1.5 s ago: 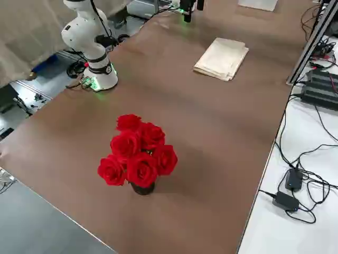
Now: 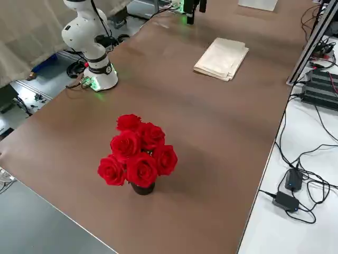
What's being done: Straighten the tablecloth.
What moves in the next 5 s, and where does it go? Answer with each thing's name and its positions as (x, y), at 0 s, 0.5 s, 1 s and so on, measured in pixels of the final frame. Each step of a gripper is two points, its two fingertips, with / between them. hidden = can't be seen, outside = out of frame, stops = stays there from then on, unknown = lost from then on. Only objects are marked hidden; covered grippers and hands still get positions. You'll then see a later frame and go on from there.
robot's left gripper: outside outside outside outside outside (254, 4)/(260, 1) (248, 16)/(254, 13) (241, 27)/(247, 24) (238, 34)/(245, 31) (238, 40)/(244, 38) (238, 45)/(242, 42)
robot's right gripper: (191, 23)/(202, 12) (198, 25)/(208, 13) (212, 33)/(218, 23) (231, 47)/(233, 42) (244, 65)/(244, 65) (240, 68)/(240, 68) (230, 75)/(230, 75) (228, 78)/(228, 78) stops

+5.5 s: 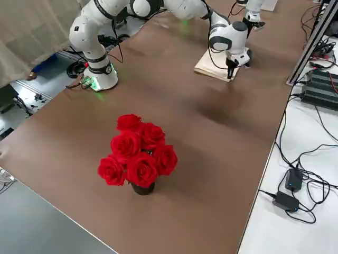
cream tablecloth: (222, 60) (222, 60) (222, 60) (220, 59) (219, 58) (217, 58) (216, 58) (211, 57) (206, 56) (202, 56) (200, 56)
robot's left gripper: (238, 46)/(241, 44) (239, 46)/(242, 45) (239, 46)/(239, 46) (235, 44)/(235, 44) (223, 38)/(224, 38) (214, 38)/(215, 38) (202, 37)/(202, 37) (194, 35)/(194, 35) (188, 34)/(189, 34) (185, 33)/(185, 33) (179, 32)/(186, 31)

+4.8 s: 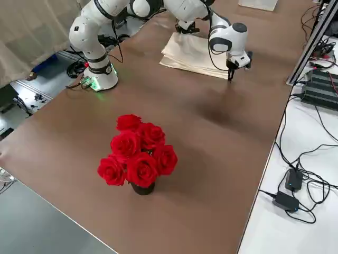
robot's left gripper: (180, 33)/(184, 32) (178, 31)/(189, 30) (205, 20)/(216, 18) (237, 0)/outside outside outside outside outside outside stops
robot's right gripper: (230, 80)/(230, 80) (230, 80)/(230, 80) (231, 79)/(231, 79) (233, 77)/(235, 70) (232, 76)/(235, 64) (227, 77)/(230, 64) (218, 74)/(221, 59) (207, 79)/(209, 64) (202, 74)/(203, 60) (199, 76)/(201, 62) (198, 73)/(201, 59)

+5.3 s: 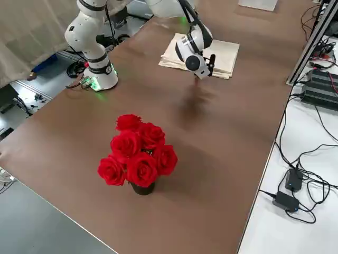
cream tablecloth: (200, 56) (200, 56) (200, 56) (200, 55) (200, 55) (201, 56) (203, 60) (204, 65) (205, 70) (205, 75) (204, 80)
robot's right gripper: (198, 70)/(201, 56) (200, 71)/(202, 57) (200, 70)/(202, 56) (200, 71)/(202, 57) (200, 70)/(201, 59) (200, 65)/(201, 63) (202, 69)/(202, 69) (203, 75)/(203, 74) (203, 78)/(203, 77) (204, 79)/(204, 79) (202, 85)/(202, 84)

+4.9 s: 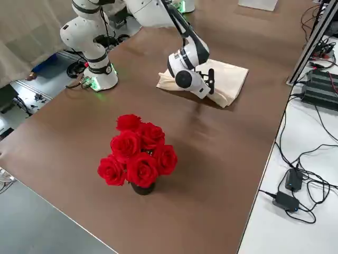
robot's right gripper: (202, 85)/(202, 84) (201, 88)/(201, 88) (201, 89)/(201, 88) (201, 93)/(200, 85) (203, 100)/(200, 84) (201, 98)/(200, 82) (198, 98)/(199, 83) (199, 99)/(199, 84) (200, 99)/(200, 85) (200, 102)/(201, 88) (199, 102)/(201, 88)

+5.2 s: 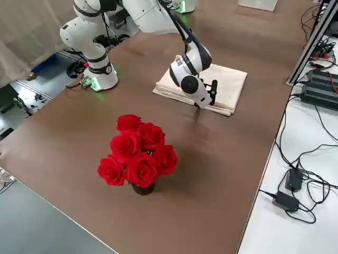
cream tablecloth: (201, 85) (201, 85) (201, 85) (201, 85) (201, 84) (201, 83) (203, 80) (205, 76) (208, 72) stops
robot's right gripper: (200, 101)/(201, 88) (200, 100)/(202, 88) (201, 96)/(201, 92) (205, 92)/(205, 92) (208, 78)/(208, 77) (207, 66)/(207, 66) (213, 43)/(213, 43) (220, 26)/(220, 25) (226, 20)/(226, 19) (230, 20)/(230, 20) (231, 24)/(233, 16)

